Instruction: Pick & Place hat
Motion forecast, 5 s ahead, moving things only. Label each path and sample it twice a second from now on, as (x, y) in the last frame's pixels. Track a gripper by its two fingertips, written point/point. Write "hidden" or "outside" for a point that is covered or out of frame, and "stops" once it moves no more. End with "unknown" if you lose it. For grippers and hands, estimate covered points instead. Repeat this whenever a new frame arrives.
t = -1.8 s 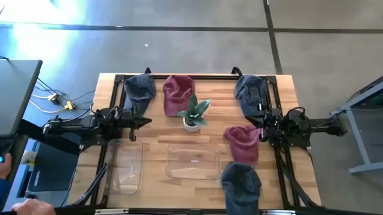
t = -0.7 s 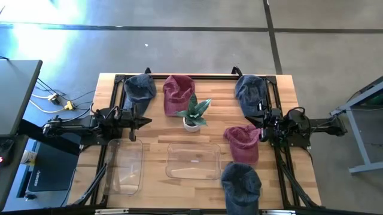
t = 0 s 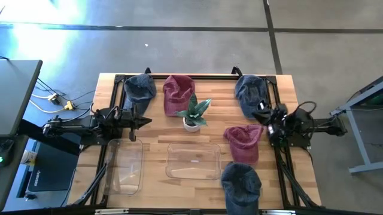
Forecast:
dark blue baseball cap: (241, 188) (241, 188) (241, 188) (241, 188) (240, 188) (246, 165) (249, 147) (252, 162) (259, 174) (252, 170) (265, 179)
robot's right gripper: (253, 112)/(253, 112) (250, 109)/(250, 109) (236, 152)/(237, 149) (238, 166)/(236, 158) (236, 171)/(234, 166) (246, 169)/(246, 169) (249, 141)/(249, 140) (258, 166)/(258, 166) (261, 169)/(261, 169) (248, 161)/(248, 161) (258, 180)/(258, 180)

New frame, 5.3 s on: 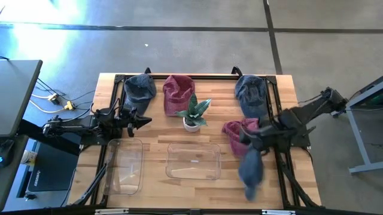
dark blue baseball cap: (251, 171) (240, 151) (237, 146) (237, 147) (236, 151) (236, 162) (239, 177) (241, 190) (239, 191) (237, 192) (235, 193)
robot's left gripper: (152, 120)/(152, 120) (152, 120)/(152, 120) (149, 111)/(149, 111) (156, 108)/(156, 108) (163, 111)/(163, 111) stops
robot's right gripper: (253, 148)/(253, 148) (235, 126)/(238, 127) (238, 132)/(242, 127) (237, 133)/(236, 126) (237, 132)/(237, 131) (239, 160)/(239, 159) (244, 179)/(243, 177) (247, 183)/(246, 179) (247, 168)/(248, 165) (243, 177)/(246, 173) (240, 194)/(240, 187)

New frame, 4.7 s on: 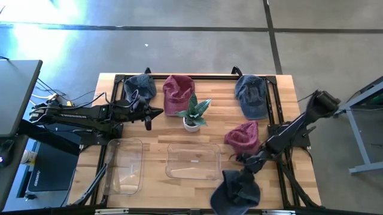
dark blue baseball cap: (236, 192) (235, 194) (235, 196) (234, 198) (250, 190) (247, 169) (246, 168) (245, 163) (242, 156) (239, 154) (238, 153)
maroon baseball cap: (244, 139) (244, 139) (244, 139) (247, 140) (246, 138) (247, 134) (247, 133) (249, 129) (251, 124) stops
robot's left gripper: (164, 111)/(164, 111) (164, 111)/(164, 111) (164, 111)/(164, 111) (164, 111)/(164, 111) (164, 111)/(164, 111) (164, 111)/(164, 111) (164, 111)/(164, 111) (165, 111)/(165, 111) (171, 109)/(171, 109) (180, 115)/(180, 115) (182, 116)/(182, 116)
robot's right gripper: (240, 183)/(241, 178) (242, 196)/(241, 189) (250, 184)/(254, 181) (244, 187)/(245, 186) (251, 176)/(251, 176) (245, 152)/(246, 152) (246, 152)/(248, 149) (244, 146)/(245, 145) (242, 144)/(243, 143) (227, 143)/(227, 143) (244, 136)/(245, 135)

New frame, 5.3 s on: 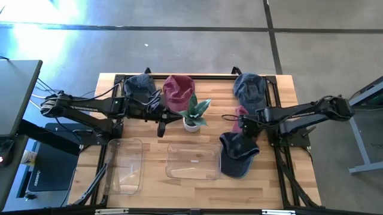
maroon baseball cap: (248, 124) (245, 123) (245, 123) (245, 123) (241, 119) (233, 112) (225, 105) stops
robot's right gripper: (241, 141)/(245, 137) (242, 131)/(242, 130) (241, 121)/(241, 121) (242, 133)/(244, 130) (241, 129)/(243, 126) (234, 110)/(234, 110) (227, 108)/(228, 104) (233, 133)/(234, 127) (232, 135)/(233, 134) (236, 132)/(238, 129) (238, 136)/(240, 133)

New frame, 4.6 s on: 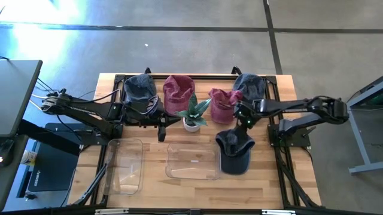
dark blue baseball cap: (235, 151) (236, 147) (237, 145) (240, 144) (242, 142) (243, 140) (244, 140) (244, 139) (243, 139) (242, 138) (239, 138)
robot's right gripper: (236, 134)/(239, 130) (239, 135)/(239, 134) (243, 126)/(244, 126) (248, 146)/(248, 145) (241, 137)/(241, 137) (246, 128)/(249, 124) (240, 136)/(242, 132) (239, 125)/(240, 124) (238, 131)/(238, 131) (230, 133)/(234, 130) (223, 135)/(225, 131)

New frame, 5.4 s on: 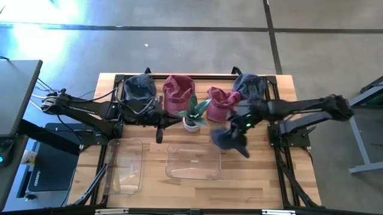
dark blue baseball cap: (229, 140) (226, 140) (226, 142) (214, 147) (193, 153) (172, 158) (152, 157) (131, 157) (124, 155) (126, 152) (127, 150)
robot's left gripper: (183, 120)/(183, 120) (200, 125)/(199, 128) (206, 118)/(201, 134) (214, 133)/(208, 146) (201, 152)/(200, 153) (165, 146)/(164, 146) (141, 142)/(140, 142) (121, 154)/(121, 154) (117, 153)/(116, 153) (117, 146)/(117, 147) (115, 134)/(116, 140)
robot's right gripper: (224, 139)/(224, 139) (239, 129)/(238, 129) (234, 135)/(233, 135) (236, 136)/(235, 136) (234, 136)/(233, 136) (230, 131)/(223, 126) (229, 129)/(222, 123) (225, 125)/(219, 119) (221, 117)/(216, 111) (218, 112)/(214, 106) (216, 108)/(212, 103)

